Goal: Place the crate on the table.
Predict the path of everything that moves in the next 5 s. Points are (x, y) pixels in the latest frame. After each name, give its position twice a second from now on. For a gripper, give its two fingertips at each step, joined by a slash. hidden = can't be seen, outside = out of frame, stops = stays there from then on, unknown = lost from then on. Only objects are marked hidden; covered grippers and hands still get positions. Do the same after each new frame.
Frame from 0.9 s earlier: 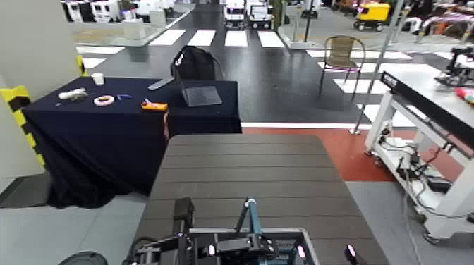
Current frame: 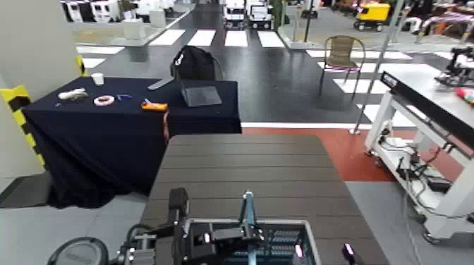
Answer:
blue plastic crate with handles: (250, 259) (250, 249) (252, 227) (251, 216) (251, 210) stops
robot's left gripper: (266, 234)/(266, 233) (262, 215)/(262, 215) (265, 190)/(265, 190) (266, 174)/(266, 174) (262, 168)/(262, 168) (261, 168)/(261, 168) (260, 169)/(260, 168) (257, 172)/(261, 165) (241, 178)/(255, 164) (222, 169)/(242, 160) (194, 152)/(221, 148)
robot's right gripper: (297, 253)/(346, 250) (297, 252)/(345, 249) (296, 251)/(344, 248) (296, 250)/(344, 247) (293, 249)/(341, 246) (290, 248)/(338, 244) (288, 248)/(336, 244) (288, 248)/(336, 244) (289, 248)/(336, 244) (292, 249)/(339, 245) (296, 249)/(344, 246)

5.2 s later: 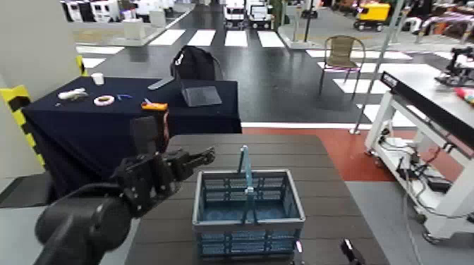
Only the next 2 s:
robot's left gripper: (182, 154)/(213, 152) (153, 172)/(190, 172) (125, 198)/(170, 198) (112, 233)/(162, 231) (104, 246)/(156, 244)

